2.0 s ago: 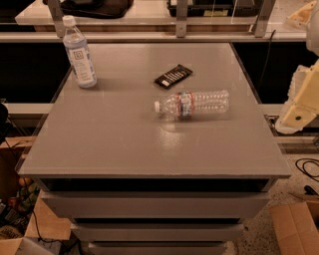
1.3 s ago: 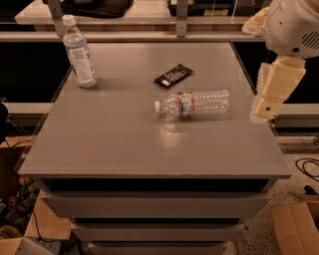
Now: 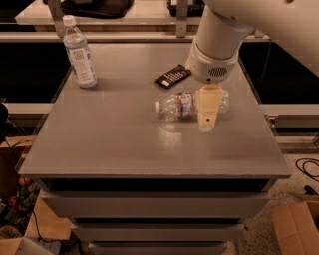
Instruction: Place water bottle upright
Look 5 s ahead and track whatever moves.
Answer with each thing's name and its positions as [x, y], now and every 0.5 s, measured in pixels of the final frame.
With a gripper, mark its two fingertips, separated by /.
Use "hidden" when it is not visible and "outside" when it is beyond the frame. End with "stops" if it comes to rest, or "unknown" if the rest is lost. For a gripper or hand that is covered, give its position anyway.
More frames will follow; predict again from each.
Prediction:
clear ribbed water bottle with red-edged label: [193, 104] [193, 104] [193, 104] [193, 101] [194, 95] [194, 84] [191, 76] [175, 70] [159, 64] [155, 66] [153, 71]
robot gripper with pale yellow fingers: [206, 128]/[188, 67] [192, 133]/[188, 76] [185, 129]/[187, 82] [186, 116]/[187, 92] [187, 105]/[188, 89] [186, 94]/[186, 78] [181, 83]/[181, 67] [167, 74]/[171, 59] [152, 66]/[160, 51] [149, 68]/[158, 54] [148, 74]/[157, 60]

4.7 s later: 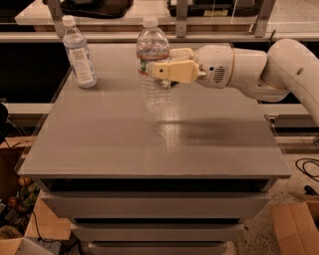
clear ribbed water bottle with red-edged label: [154, 67] [153, 73] [153, 80] [153, 85] [154, 86] [154, 87] [156, 87] [166, 92] [166, 88] stops
robot gripper with pale yellow fingers: [148, 69]/[158, 55] [147, 76]/[157, 62] [147, 83]/[156, 68] [147, 88]/[155, 73] [147, 90]/[156, 74] [148, 91]/[156, 75] [148, 92]/[158, 76] [156, 114]/[163, 64] [156, 112]/[162, 61] [153, 109]/[160, 59] [156, 106]/[162, 56]

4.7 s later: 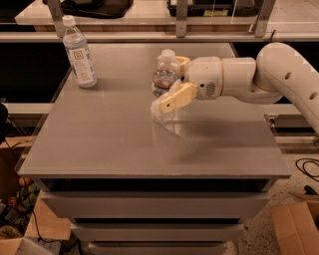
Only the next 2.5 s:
robot gripper with pale yellow fingers: [153, 108]/[159, 58] [158, 105]/[164, 56] [164, 102]/[169, 54] [176, 97]/[184, 49] [185, 95]/[191, 48] [190, 95]/[193, 48]

